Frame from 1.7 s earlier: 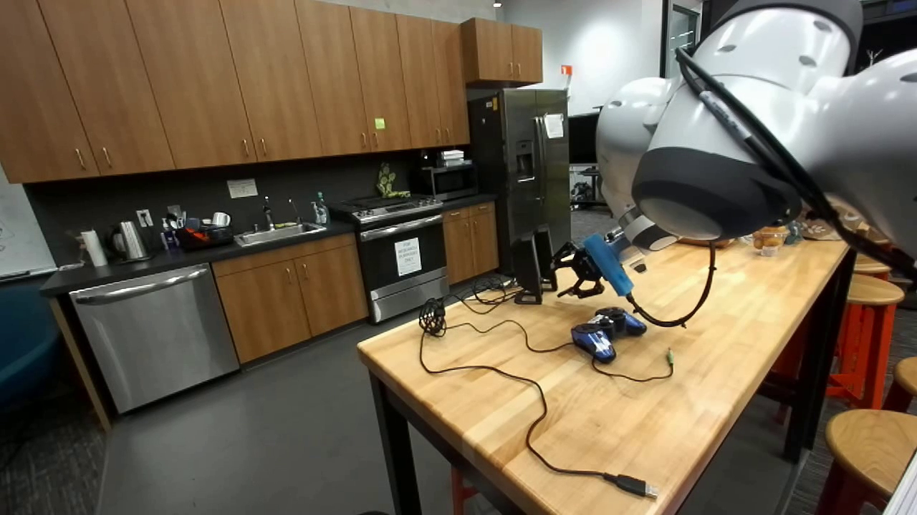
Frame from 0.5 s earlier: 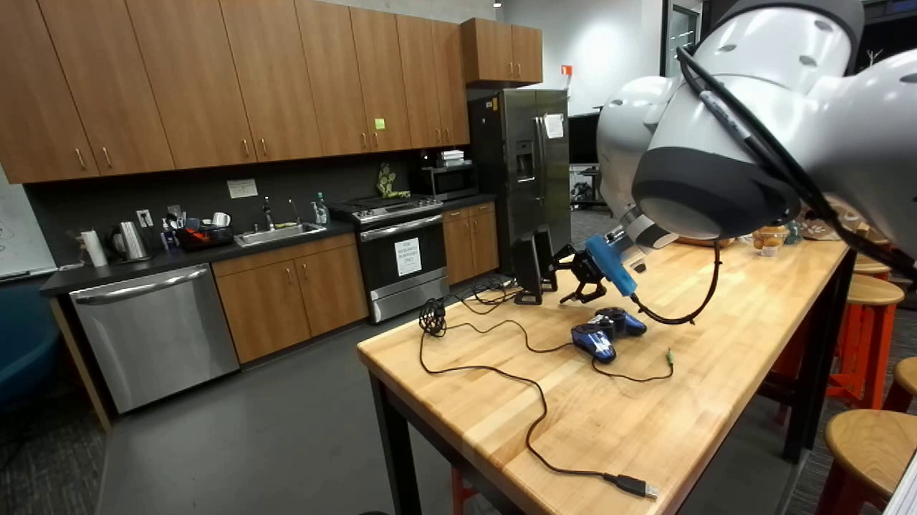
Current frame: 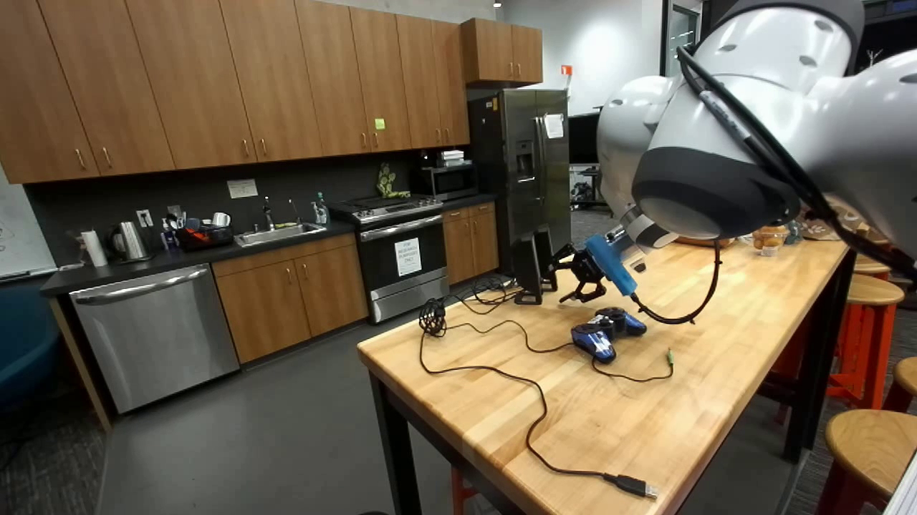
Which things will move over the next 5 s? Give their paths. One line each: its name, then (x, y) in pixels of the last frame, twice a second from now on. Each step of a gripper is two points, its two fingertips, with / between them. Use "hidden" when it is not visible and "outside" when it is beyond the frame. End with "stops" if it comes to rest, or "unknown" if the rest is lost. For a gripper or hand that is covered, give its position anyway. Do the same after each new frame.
gripper: (559, 300)/(543, 278) (556, 299)/(542, 280) (550, 295)/(543, 286) (549, 293)/(543, 285) stops

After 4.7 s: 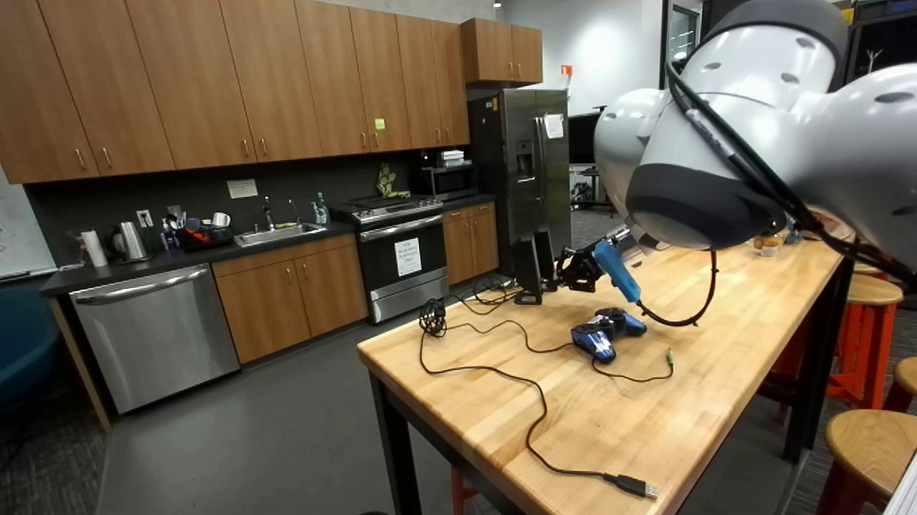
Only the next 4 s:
gripper: (546, 286)/(546, 286) (546, 286)/(546, 286) (545, 283)/(545, 283) (543, 279)/(543, 278) (544, 281)/(544, 281) (552, 291)/(551, 291) (560, 305)/(560, 305) (566, 313)/(565, 313) (570, 315)/(569, 314)

